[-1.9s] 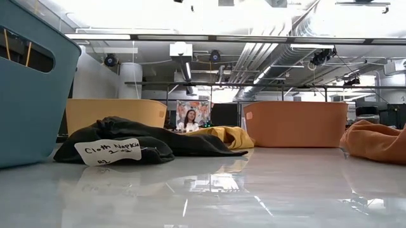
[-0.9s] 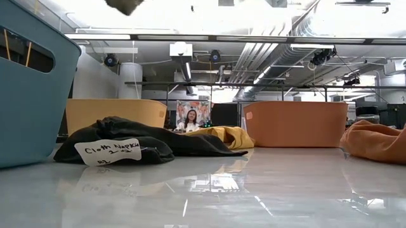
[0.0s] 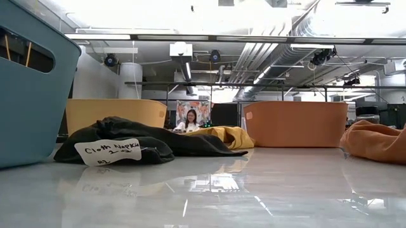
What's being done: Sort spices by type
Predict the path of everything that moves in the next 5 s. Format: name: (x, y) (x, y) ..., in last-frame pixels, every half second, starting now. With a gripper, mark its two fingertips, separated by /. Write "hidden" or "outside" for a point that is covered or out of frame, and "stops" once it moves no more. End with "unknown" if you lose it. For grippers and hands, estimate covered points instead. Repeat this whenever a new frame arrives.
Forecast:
spice jar with green barcode label: hidden (2, 46) (9, 51) (14, 46) (14, 47) hidden hidden hidden hidden hidden hidden
robot's left gripper: outside outside outside (6, 90)/outside (2, 85)/outside outside (2, 88)/outside (4, 58)/outside outside outside outside
robot's right gripper: outside outside outside outside outside outside outside outside/(233, 5) outside/(234, 7) (228, 4)/(236, 16) (227, 4)/(236, 16)

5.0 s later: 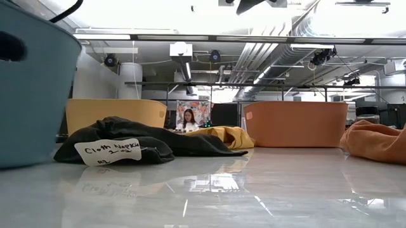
blue plastic bin: (31, 86) (36, 88) (37, 88) (37, 88) (37, 88) (37, 88) (37, 88) (37, 88) (45, 88) (57, 87) (58, 87)
dark cloth napkin with white label: (140, 142) (141, 142) (141, 142) (141, 142) (141, 142) (141, 142) (141, 142) (141, 142) (150, 142) (162, 142) (160, 141)
spice jar with green barcode label: hidden (44, 5) (76, 9) (100, 11) (103, 9) (103, 7) (153, 17) (196, 30) (201, 33) (190, 26) (140, 6)
robot's left gripper: outside outside (83, 6)/outside (105, 4)/outside outside (112, 1)/outside (63, 19)/outside outside (78, 57)/(78, 57) (121, 80)/(121, 80) (105, 45)/(105, 45)
robot's right gripper: (227, 4)/(236, 16) outside outside outside/(123, 5) outside outside outside/(164, 10) (195, 6)/(197, 24) (197, 9)/(199, 25) (192, 4)/(195, 22) outside

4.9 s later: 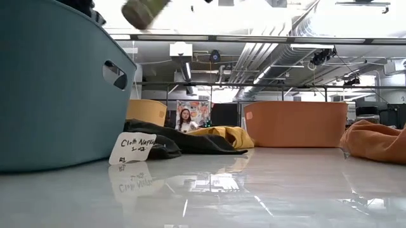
spice jar with green barcode label: (150, 3) (103, 15) (111, 48) (115, 68) hidden hidden hidden hidden hidden hidden hidden
robot's left gripper: (111, 56)/(111, 56) (95, 6)/(95, 6) (96, 16)/(96, 16) (76, 27)/(76, 27) (62, 36)/(62, 36) (54, 19)/(54, 19) outside outside outside outside outside
robot's right gripper: outside outside/(106, 18) (96, 59)/(111, 71) (98, 67)/(117, 81) (95, 59)/(115, 75) (111, 18)/(126, 39) (137, 2)/(150, 36) outside/(273, 24) outside outside outside

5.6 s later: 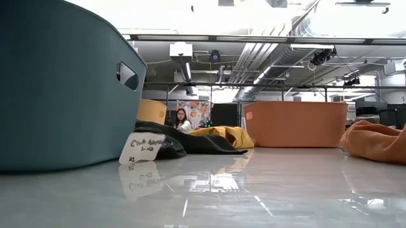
robot's left gripper: outside outside outside outside (52, 54)/(42, 49) (71, 72)/(64, 69) (71, 61)/(57, 52) outside outside outside outside
robot's right gripper: outside outside outside outside outside outside outside outside outside/(257, 2) (358, 68)/(363, 69) (370, 92)/(370, 92)

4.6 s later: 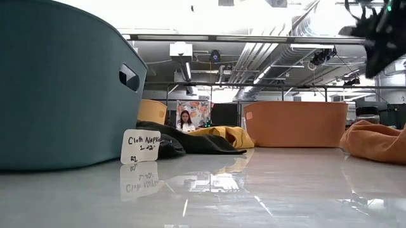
spice jar with green label and black lid: (367, 129) (368, 129) (368, 129) (356, 128) (322, 127) (271, 125) (249, 124) stops
robot's left gripper: outside (129, 0)/outside outside outside outside outside outside (217, 28)/(220, 12) (248, 81)/(257, 71) (246, 90)/(253, 82) (250, 105)/(258, 100)
robot's right gripper: (368, 79)/(369, 79) (370, 94)/(370, 94) (370, 107)/(370, 107) (358, 109)/(358, 109) (323, 106)/(323, 106) (270, 104)/(270, 104) (235, 74)/(235, 74) (263, 11)/(263, 11) (268, 18)/(268, 18) (270, 23)/(270, 23) (271, 24)/(271, 25)

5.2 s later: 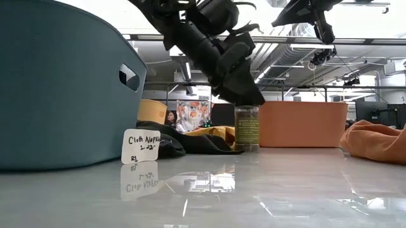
spice jar with green label and black lid: (247, 124) (235, 101) (207, 46) hidden hidden hidden hidden hidden hidden hidden hidden
robot's left gripper: (254, 102)/(263, 95) (253, 102)/(258, 100) (212, 29)/(213, 25) (86, 1)/outside (26, 34)/outside (49, 58)/(27, 50) (41, 56)/(15, 44) (55, 70)/(39, 64) (37, 79)/(20, 73) (52, 74)/(35, 65) (108, 9)/outside
robot's right gripper: (271, 24)/(271, 25) (272, 27)/(272, 27) (273, 34)/(273, 34) (273, 40)/(273, 40) (273, 43)/(273, 43) (273, 46)/(273, 46) stops

